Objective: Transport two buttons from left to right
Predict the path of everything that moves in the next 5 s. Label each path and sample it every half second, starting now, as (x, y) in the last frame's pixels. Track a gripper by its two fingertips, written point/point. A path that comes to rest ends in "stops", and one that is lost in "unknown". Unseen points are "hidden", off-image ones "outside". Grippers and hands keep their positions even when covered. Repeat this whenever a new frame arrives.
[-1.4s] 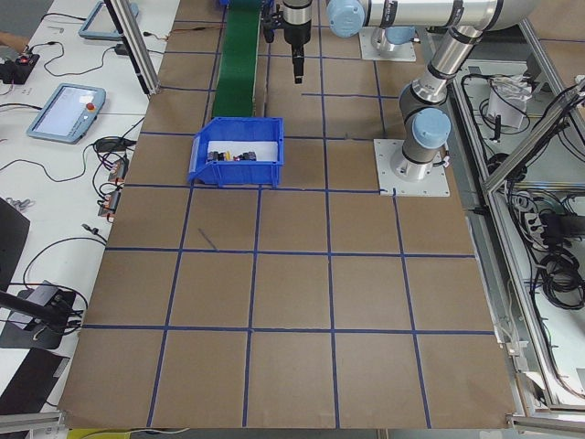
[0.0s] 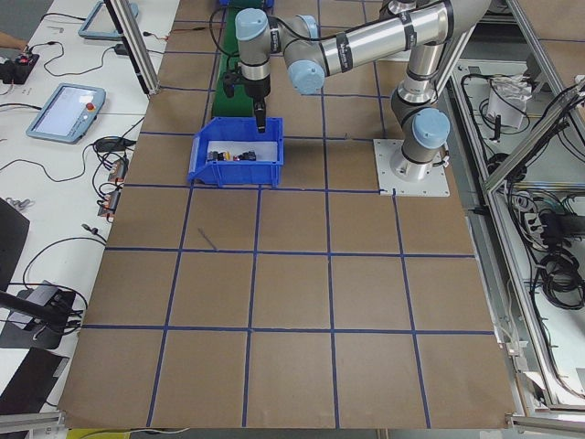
yellow push button: (218, 156) (218, 156) (218, 156) (218, 156) (218, 156) (218, 156) (218, 150) (219, 143) (223, 125) (227, 108) (231, 95)
robot's left gripper: (260, 133)/(258, 115) (238, 146)/(237, 127) (231, 152)/(231, 134) (230, 160)/(231, 141) (224, 166)/(225, 147) (223, 168)/(225, 150) (224, 162)/(224, 155) (225, 146)/(225, 139) (237, 109)/(236, 103) (238, 99)/(237, 94) (235, 101)/(234, 96)

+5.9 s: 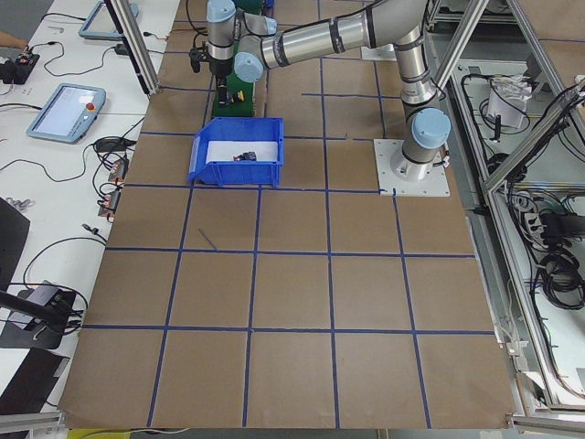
yellow push button: (232, 96) (232, 94) (232, 92) hidden hidden hidden hidden hidden hidden hidden (235, 73)
red push button: (245, 157) (245, 157) (245, 157) (245, 157) (245, 157) (245, 157) (245, 157) (245, 157) (243, 157) (238, 133) (233, 109)
robot's left gripper: (222, 107)/(220, 91) (217, 137)/(218, 119) (239, 155)/(238, 137) (247, 157)/(244, 139) (249, 155)/(246, 138) (249, 156)/(245, 141) (248, 161)/(244, 145) (249, 166)/(247, 151) (247, 164)/(246, 156) (242, 144)/(241, 135) (237, 116)/(235, 108)
robot's right gripper: outside outside outside outside outside outside outside (274, 3)/outside (260, 30)/(253, 17) (239, 43)/(236, 30) (233, 52)/(233, 40)

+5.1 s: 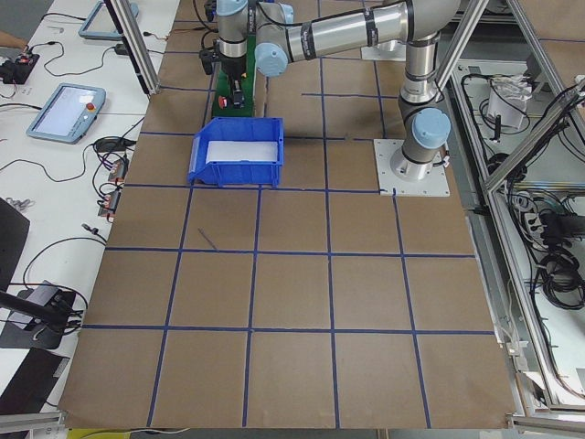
red push button: (231, 102) (231, 100) (231, 98) (230, 96) (229, 98) (228, 99) (228, 97) (228, 94) (229, 92) stops
robot's left gripper: (236, 109)/(234, 101) (238, 101)/(236, 95) (237, 104)/(235, 97) (233, 103)/(231, 96) (231, 101)/(229, 94) (229, 100)/(225, 85) (229, 105)/(226, 90) (246, 104)/(244, 88) (266, 93)/(263, 77) (273, 89)/(270, 73) (276, 89)/(275, 73)
robot's right gripper: (233, 56)/(233, 44) (233, 68)/(233, 56) (234, 73)/(234, 60) (234, 72)/(233, 62) (232, 68)/(231, 63) (226, 43)/(225, 37) (234, 5)/(233, 0) outside outside outside outside

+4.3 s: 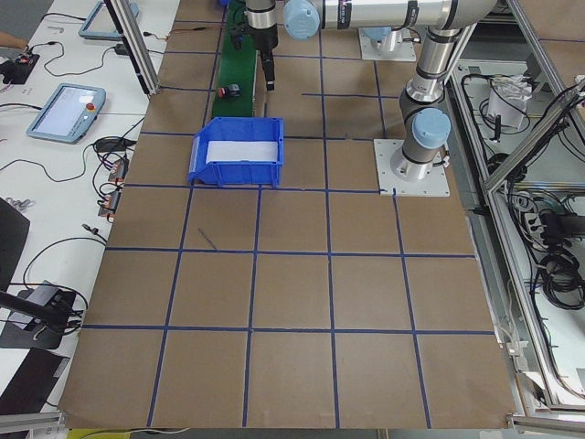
red push button: (229, 91) (229, 88) (229, 86) (230, 84) (230, 82) (231, 79) (231, 77) (231, 75) (231, 72) stops
robot's right gripper: outside outside outside outside outside outside outside outside outside (241, 13)/(237, 4) (239, 33)/(240, 23)

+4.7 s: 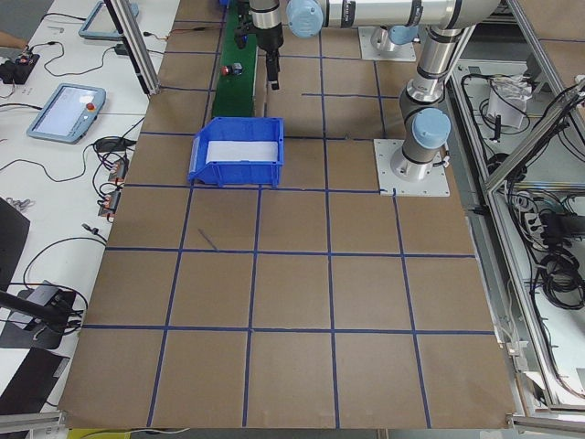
red push button: (231, 69) (232, 67) (232, 65) (232, 63) (233, 61) (232, 50) (230, 25) hidden hidden hidden hidden
robot's right gripper: (241, 22)/(239, 12) (237, 44)/(238, 33) (233, 58)/(233, 47) (232, 60)/(233, 48) (233, 65)/(233, 53) (231, 60)/(231, 54) (226, 33)/(225, 28) outside outside outside outside

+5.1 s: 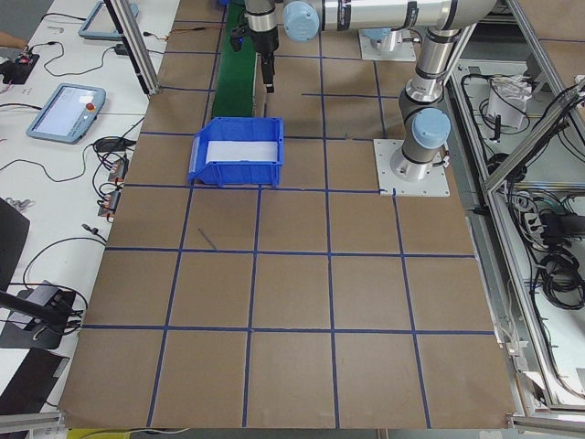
robot's left gripper: (271, 93)/(272, 76) (271, 93)/(271, 77) (270, 94)/(271, 77) (271, 89)/(272, 73) (274, 83)/(274, 66) (274, 84)/(275, 67) (275, 84)/(275, 68) (275, 85)/(275, 69) (275, 85)/(275, 69) (275, 84)/(275, 67) (273, 83)/(273, 64)

